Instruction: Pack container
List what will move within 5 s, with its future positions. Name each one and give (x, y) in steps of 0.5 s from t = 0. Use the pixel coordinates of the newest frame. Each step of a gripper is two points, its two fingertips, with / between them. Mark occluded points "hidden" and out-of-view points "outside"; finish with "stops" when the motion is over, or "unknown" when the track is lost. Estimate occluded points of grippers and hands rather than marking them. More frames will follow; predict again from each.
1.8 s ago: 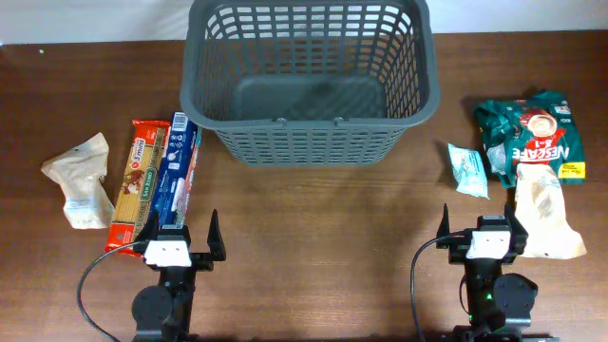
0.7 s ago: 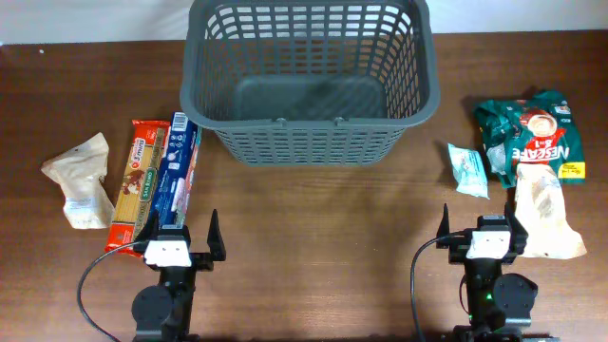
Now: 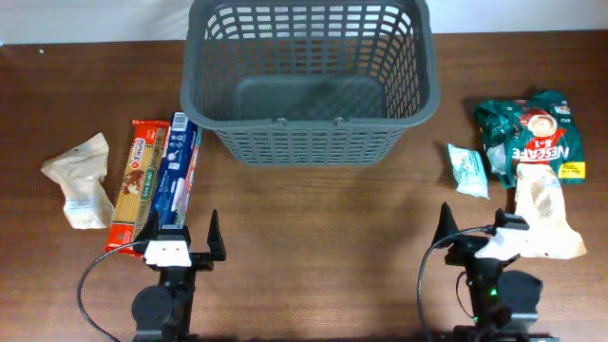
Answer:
green Nescafe coffee bag: (530, 138) (530, 138) (530, 138) (530, 138) (530, 132) (506, 115) (388, 74) (323, 73) (321, 96) (328, 104) (328, 104)
beige paper pouch: (545, 215) (545, 215) (545, 215) (545, 215) (547, 222) (550, 232) stops
robot's right gripper: (447, 205)/(496, 211) (496, 125)/(553, 140) (496, 106)/(548, 109) (484, 127)/(529, 127) (507, 136)/(509, 136) (537, 67)/(538, 67) (414, 2)/(414, 2) (323, 56)/(323, 56) (306, 101)/(332, 82) (434, 12)/outside (554, 163)/(601, 172)

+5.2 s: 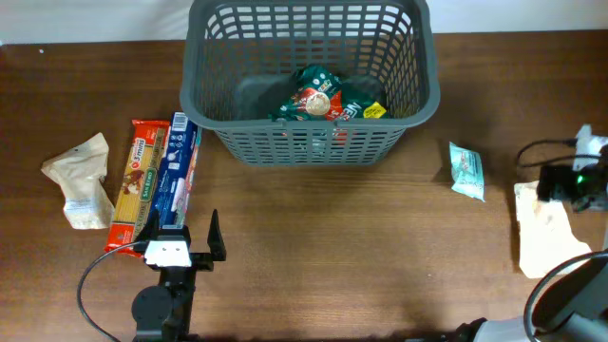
beige paper pouch: (550, 232) (547, 232) (555, 183) (471, 59) (323, 67) (287, 90) (273, 96) (264, 99) stops
small teal packet: (466, 171) (466, 171) (466, 171) (466, 171) (466, 171) (466, 171) (466, 171) (466, 171) (466, 171) (482, 137) (489, 36)
robot's right gripper: (539, 192)/(587, 199) (521, 213)/(544, 216) (554, 161)/(554, 161) outside (295, 51)/(295, 51) (272, 92)/(289, 73) (396, 5)/outside (515, 114)/(551, 129) (451, 163)/(485, 174) (464, 177)/(466, 177) outside

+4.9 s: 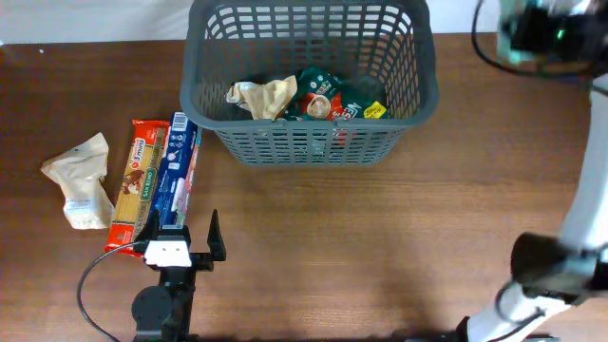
small teal packet: (513, 34) (392, 41) (322, 58) (327, 77) stops
long blue box: (176, 175) (176, 175) (176, 175) (176, 175) (176, 175) (176, 175) (176, 175) (176, 175) (176, 175) (158, 149) (146, 108)
robot's left gripper: (161, 211)/(212, 211) (161, 211)/(212, 211) (161, 211)/(212, 211) (161, 211)/(212, 211) (157, 207)/(210, 207) (160, 210)/(212, 210) (108, 131)/(160, 121) (126, 134)/(169, 124) (160, 156)/(198, 159) (175, 170)/(177, 170) (128, 69)/(135, 69)
robot's right gripper: (507, 20)/(509, 20) outside (324, 62)/(327, 60) (330, 40)/(363, 24) outside (493, 99)/(538, 113) stops

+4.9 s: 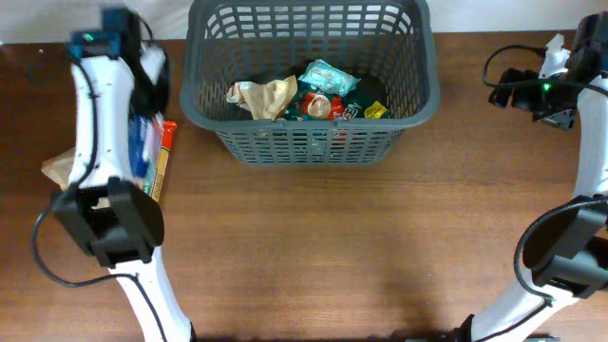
long blue box: (144, 129) (152, 21) (318, 50) (330, 97) (332, 99) stops
orange spaghetti pack: (140, 187) (140, 187) (140, 187) (140, 187) (140, 187) (139, 186) (137, 178) (134, 170) (123, 127) (221, 22) (292, 36)
robot's left gripper: (144, 103)/(150, 104) outside (309, 48)/(310, 56) (283, 25)/(301, 74) outside/(153, 28) (94, 164)/(142, 160) (118, 177)/(160, 175) (140, 177)/(142, 177) (119, 114)/(122, 114) outside (286, 38)/(287, 41)

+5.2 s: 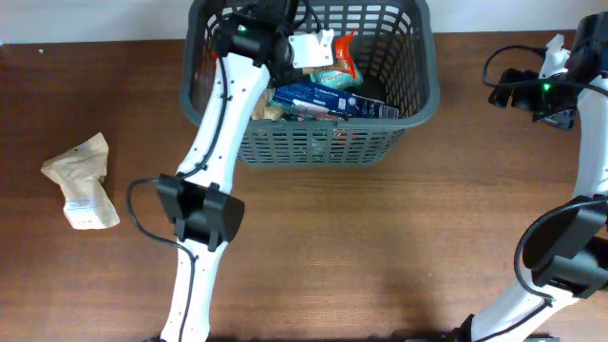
orange spaghetti pack: (287, 59) (294, 72) stops
beige paper pouch: (82, 181) (82, 181) (82, 181) (84, 181) (86, 181) (85, 163) (111, 126) (183, 103) (256, 79) (298, 66) (295, 68)
robot's left gripper: (291, 60)/(291, 63) (265, 16)/(288, 62) (10, 17)/(92, 40) (65, 192)/(113, 184) (67, 195)/(110, 187) (95, 196)/(96, 196) (64, 61)/(66, 60) outside (298, 48)/(299, 80) outside/(260, 31) outside/(73, 14)

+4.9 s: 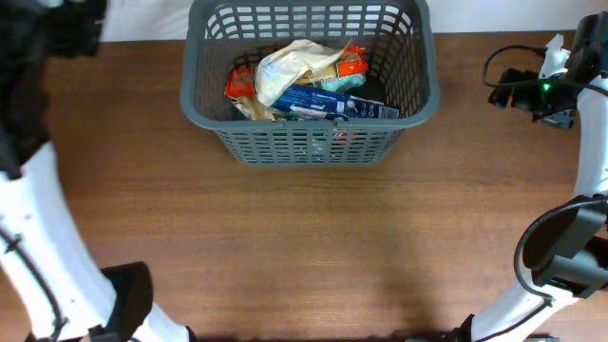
robot's left gripper: outside (41, 70)/(105, 73) (52, 81)/(114, 82) (52, 81)/(114, 82) (52, 81)/(114, 82) (52, 81)/(114, 82) (52, 81)/(114, 82) (52, 81)/(114, 82) (52, 81)/(114, 83) (111, 126)/(174, 140) (149, 181)/(207, 191)
robot's right gripper: (492, 99)/(536, 114) (491, 99)/(535, 114) (438, 129)/(488, 131) (451, 210)/(506, 209) (462, 246)/(521, 244) (467, 211)/(531, 209) (444, 214)/(498, 212) stops

